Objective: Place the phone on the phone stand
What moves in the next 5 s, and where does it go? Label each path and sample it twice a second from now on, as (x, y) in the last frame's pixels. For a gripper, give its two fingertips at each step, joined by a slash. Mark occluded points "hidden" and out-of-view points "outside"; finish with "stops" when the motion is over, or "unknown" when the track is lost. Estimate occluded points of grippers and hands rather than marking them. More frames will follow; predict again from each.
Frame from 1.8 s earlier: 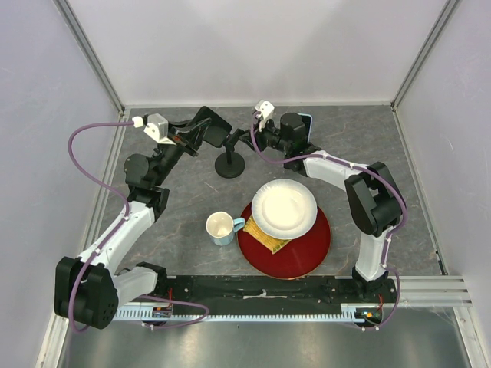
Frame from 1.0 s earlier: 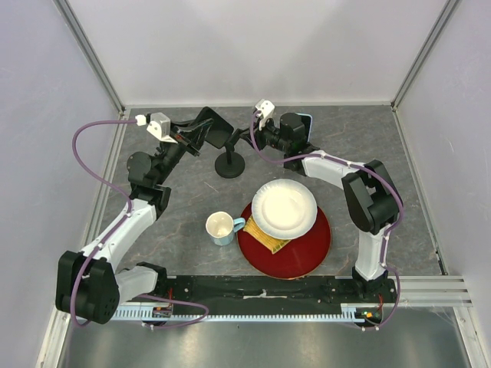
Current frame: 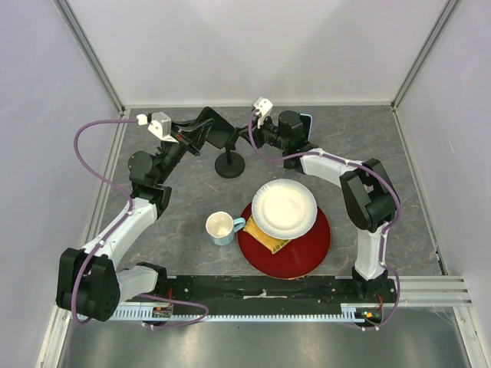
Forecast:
black phone: (214, 127) (214, 127) (222, 133) (232, 139) (245, 141) (250, 143) (252, 144) (246, 142) (239, 139) (232, 138) hidden
robot's left gripper: (211, 117)/(212, 118) (211, 117)/(212, 118) (211, 117)/(212, 118) (231, 130)/(232, 131) (248, 131)/(248, 132) (251, 137)/(250, 138) (256, 142)/(256, 143) (250, 134)/(250, 135) (243, 135)/(243, 136) (235, 129)/(236, 129) (227, 127)/(229, 127)

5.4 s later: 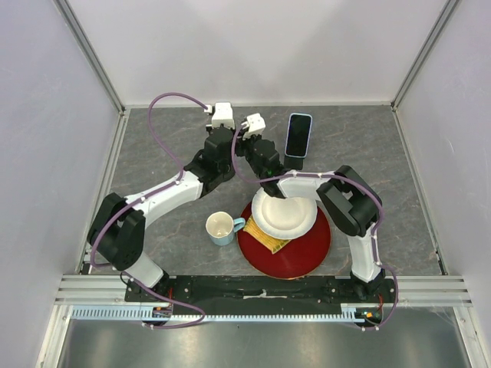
black phone: hidden hidden hidden (216, 151) (216, 160) (217, 163) (216, 160) (213, 156) (216, 156) (225, 148) (240, 132)
black round-base phone stand: (223, 159) hidden (211, 161) (208, 167) (211, 177) (216, 178) (217, 176) (216, 173) (216, 172) (228, 166) (244, 149)
robot's left gripper: (226, 127)/(227, 127) (216, 127)/(217, 127) (211, 129)/(212, 128) (214, 143)/(216, 143) (218, 157)/(220, 158) (222, 161)/(223, 162) (219, 157)/(220, 159) (217, 154)/(218, 155) (219, 153)/(220, 154) (229, 140)/(230, 141) (245, 124)/(245, 125)
robot's right gripper: (236, 131)/(236, 131) (235, 135)/(235, 135) (257, 120)/(258, 120) (239, 139)/(248, 121) (231, 161)/(232, 141) (222, 175)/(220, 156) (219, 169)/(219, 164) (216, 169)/(220, 153) (254, 135)/(264, 116) (277, 125)/(288, 110) (282, 123)/(294, 108)

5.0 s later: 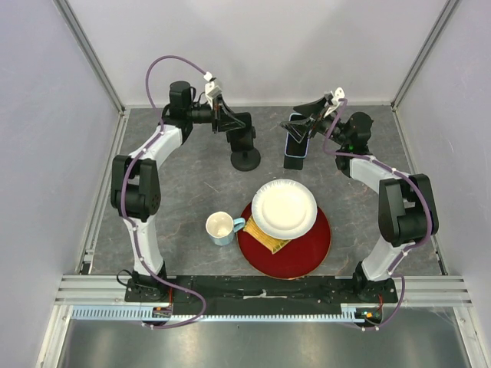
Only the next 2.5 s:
robot's left gripper: (245, 124)/(245, 125) (251, 120)/(251, 120) (258, 118)/(259, 128) (245, 110)/(249, 124) (209, 126)/(228, 129) (196, 172)/(214, 177)
robot's right gripper: (282, 123)/(294, 108) (283, 123)/(294, 108) (283, 124)/(294, 109) (284, 123)/(296, 110) (312, 108)/(336, 108) (339, 143)/(365, 149)

